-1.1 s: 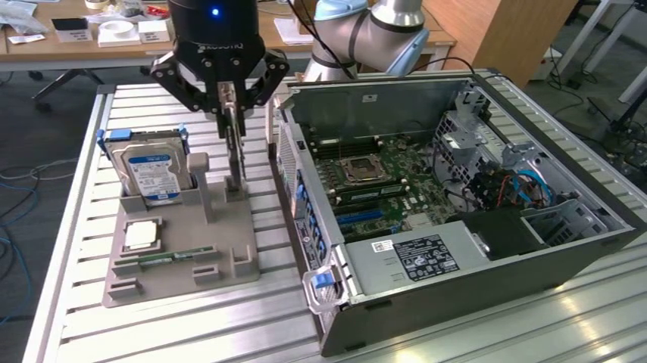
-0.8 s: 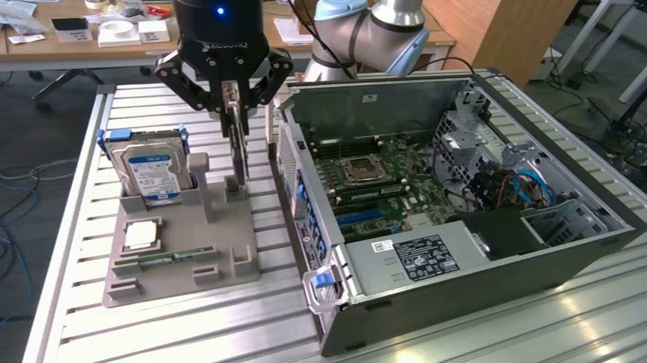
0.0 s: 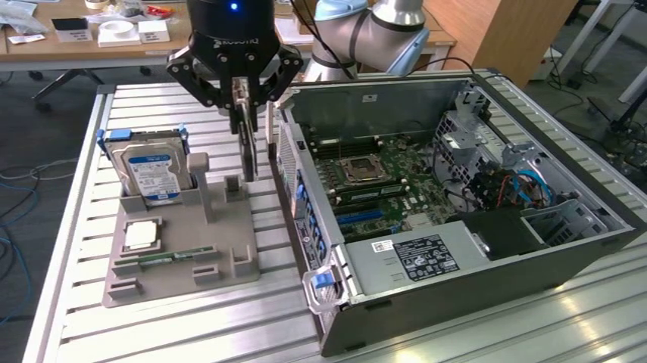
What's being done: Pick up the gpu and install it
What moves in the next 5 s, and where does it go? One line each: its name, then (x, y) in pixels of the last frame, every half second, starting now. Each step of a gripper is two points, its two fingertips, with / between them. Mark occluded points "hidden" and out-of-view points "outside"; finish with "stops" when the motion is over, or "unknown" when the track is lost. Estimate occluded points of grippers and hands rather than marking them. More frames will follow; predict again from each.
graphics card: (246, 130) (253, 128) (265, 127) (278, 125) (292, 123) (306, 123) (320, 122) (335, 121) (350, 120) (366, 119) (380, 117)
gripper: (251, 129)/(237, 130) (258, 127)/(243, 128) (268, 126)/(254, 127) (281, 124)/(267, 126) (295, 123)/(282, 124) (308, 122)/(295, 123) (322, 120)/(309, 121) (338, 119)/(325, 120) (354, 117)/(341, 118) (369, 116)/(357, 117) (385, 114)/(373, 115)

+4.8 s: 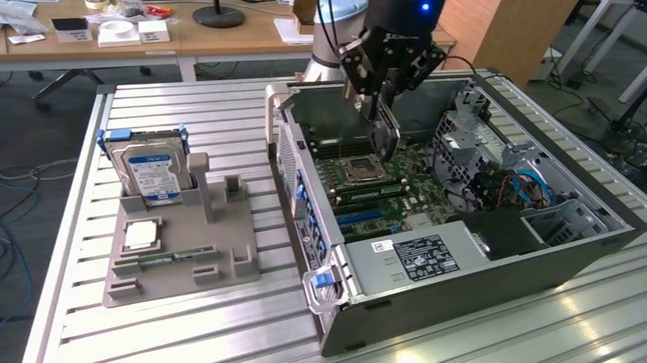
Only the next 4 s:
graphics card: (375, 118) (388, 116) (401, 115) (413, 114) (424, 114) (432, 113) (439, 112) (446, 112) (453, 111)
gripper: (379, 115)/(367, 116) (394, 113)/(382, 114) (408, 112)/(397, 113) (422, 111)/(411, 112) (432, 110)/(422, 111) (440, 109)/(430, 110) (448, 109)/(438, 110) (456, 109)/(446, 110) (462, 109)/(452, 110)

